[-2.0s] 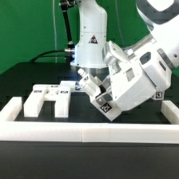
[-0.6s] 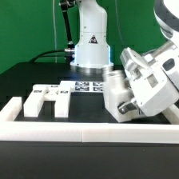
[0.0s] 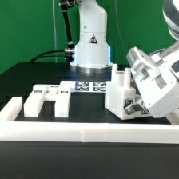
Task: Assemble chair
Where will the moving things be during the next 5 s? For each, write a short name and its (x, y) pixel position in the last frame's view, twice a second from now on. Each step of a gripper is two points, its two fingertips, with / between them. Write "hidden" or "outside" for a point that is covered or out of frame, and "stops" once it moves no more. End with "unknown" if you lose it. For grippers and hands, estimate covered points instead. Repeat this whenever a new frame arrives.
white chair seat with legs: (126, 98) (133, 87) (128, 100) (124, 100) stops
gripper: (127, 110)/(123, 96) (134, 95)/(129, 82) (124, 118)/(119, 103) (126, 118)/(121, 103) (131, 117)/(125, 102) (143, 112)/(135, 97) (148, 112)/(140, 98) (147, 105)/(138, 93) (132, 100)/(126, 89) (114, 83)/(110, 73) (69, 72)/(71, 63)

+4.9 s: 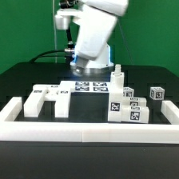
gripper: (73, 72)/(74, 63) (69, 74)/(72, 65) (53, 77)/(72, 74) (50, 76)/(76, 76) (47, 80)/(76, 81) (39, 85)/(67, 84) (40, 87)/(68, 86) (45, 92)/(73, 92) (47, 99)/(74, 99) (46, 101)/(74, 101) (46, 103)/(73, 103)

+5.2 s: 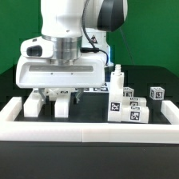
white chair backrest: (50, 98) (48, 97) (52, 89) (55, 80) (56, 71) (58, 62) (56, 59) (53, 60) (71, 60) (74, 59) (89, 58)
gripper: (46, 104)/(73, 103) (55, 104)/(67, 104) (58, 101)/(70, 101) (65, 78)/(77, 77) (63, 74)/(76, 74) (72, 58)/(85, 57) (72, 56)/(84, 55) (75, 57)/(83, 55) (98, 56)/(104, 54) (104, 53)/(110, 51) (117, 54)/(121, 53)

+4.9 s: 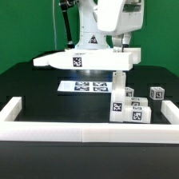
white chair backrest: (89, 58) (87, 58) (95, 59) (103, 60) (108, 61) (109, 62) (109, 62) (109, 62) (109, 62) (108, 62) (107, 61)
gripper: (117, 54)/(121, 52) (118, 53)/(120, 52) (128, 55)/(129, 53) (134, 54)/(133, 53) (133, 56)/(132, 55) (137, 57)/(136, 56) (136, 57)/(135, 56) (137, 58)/(136, 56) (136, 58)/(136, 56) (137, 57)/(136, 56) (135, 57)/(135, 56)

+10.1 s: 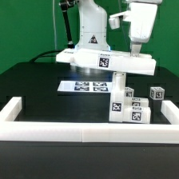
white chair seat with legs: (126, 100) (126, 100) (126, 100) (126, 100) (126, 100) (126, 100) (126, 100) (125, 100) (124, 99) (118, 97) (112, 95)
white chair backrest: (107, 60) (107, 61) (108, 61) (109, 61) (109, 61) (108, 61) (108, 63) (107, 65) (106, 68) (97, 76) (87, 84)
gripper: (134, 58)/(133, 57) (135, 59)/(134, 57) (136, 59)/(135, 58) (137, 59)/(136, 57) (137, 59)/(136, 58) (137, 59)/(136, 57) (136, 60)/(135, 58) (135, 63)/(134, 61) (134, 65)/(133, 63) (134, 66)/(133, 62) (134, 66)/(133, 61)

